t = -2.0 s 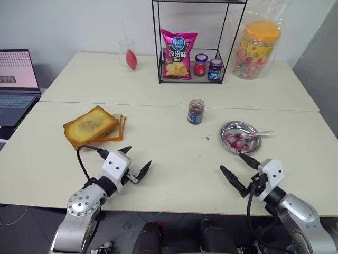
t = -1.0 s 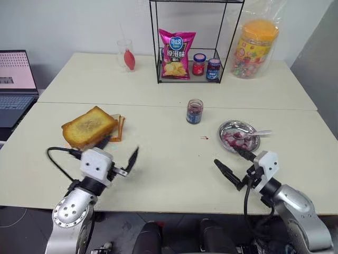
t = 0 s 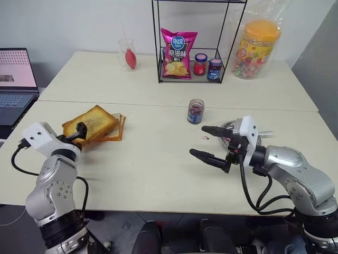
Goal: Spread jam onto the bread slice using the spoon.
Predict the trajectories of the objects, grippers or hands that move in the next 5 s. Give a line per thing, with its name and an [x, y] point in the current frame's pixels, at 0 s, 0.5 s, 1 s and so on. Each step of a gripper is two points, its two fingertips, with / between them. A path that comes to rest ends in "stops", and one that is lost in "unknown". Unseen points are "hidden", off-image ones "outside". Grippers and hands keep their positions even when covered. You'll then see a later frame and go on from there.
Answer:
toasted bread slice: [91, 126] [91, 125] [104, 121] [129, 121] [156, 143] [176, 158] [175, 154] stops
left gripper: [59, 139]/[82, 124] [74, 137]/[76, 131] [83, 130]/[83, 124] [107, 119]/[108, 113] [135, 138]/[137, 133] [156, 151]/[158, 146] [155, 149]/[156, 144] [143, 145]/[151, 142] [144, 135]/[158, 145] [195, 134]/[199, 167] [199, 142]/[201, 175]
right gripper: [190, 151]/[201, 128] [192, 149]/[204, 126] [192, 148]/[204, 126] [196, 148]/[208, 125] [208, 156]/[219, 134] [215, 168]/[226, 144] [216, 171]/[226, 147] [216, 173]/[226, 150] [234, 160]/[248, 146] [278, 124]/[299, 133] [263, 119]/[266, 128]

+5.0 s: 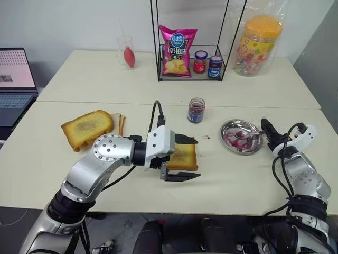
metal spoon: [253, 134] [254, 133] [255, 130] [239, 94] [202, 88] [200, 97] [198, 99] [201, 99] [200, 96] [201, 96] [203, 90]
left gripper: [199, 142]/[201, 175] [197, 140]/[201, 172] [194, 138]/[199, 168] [169, 116]/[182, 139] [153, 114]/[170, 130] [153, 115]/[170, 131] [158, 114]/[174, 131] [159, 112]/[175, 130] [159, 111]/[175, 129] [157, 111]/[173, 128] [158, 108]/[174, 126]
right gripper: [263, 119]/[266, 128] [263, 118]/[265, 127] [265, 119]/[267, 126] [251, 74]/[253, 83] [204, 69]/[206, 76] [197, 81]/[201, 88] [195, 85]/[200, 91] [200, 87]/[204, 93] [202, 82]/[206, 88] [207, 82]/[210, 88] [211, 76]/[215, 82]

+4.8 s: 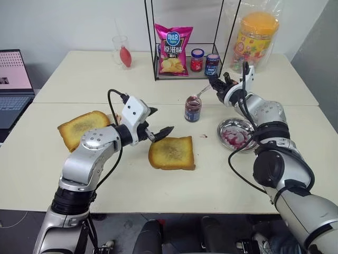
metal spoon: [202, 92] [206, 87] [190, 109] [174, 132] [174, 137] [173, 137] [179, 140] [179, 140] [185, 142] [218, 124] [248, 121]
left gripper: [158, 109]/[174, 126] [158, 107]/[175, 124] [146, 128]/[160, 148] [134, 150]/[146, 172] [138, 152]/[149, 176] [141, 150]/[152, 174] [141, 150]/[152, 174] [143, 150]/[153, 173] [145, 150]/[155, 174] [171, 138]/[181, 163] [205, 127]/[214, 154]
right gripper: [209, 77]/[212, 84] [215, 74]/[218, 80] [195, 93]/[198, 100] [175, 113]/[179, 120] [170, 121]/[175, 127] [170, 121]/[175, 127] [181, 123]/[185, 130] [184, 124]/[187, 131] [190, 125]/[193, 132] [225, 108]/[228, 117] [259, 107]/[261, 116]

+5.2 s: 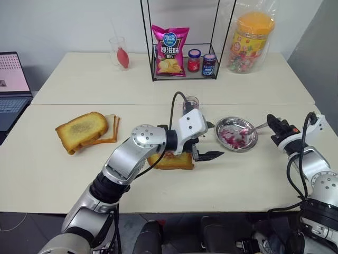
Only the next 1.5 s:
metal spoon: [257, 128] [254, 133] stops
left gripper: [215, 126]/[224, 152] [220, 128]/[229, 155] [220, 127]/[230, 155] [144, 117]/[157, 138]
right gripper: [269, 115]/[270, 123] [264, 120]/[266, 129] [261, 116]/[268, 128] [263, 120]/[283, 111]

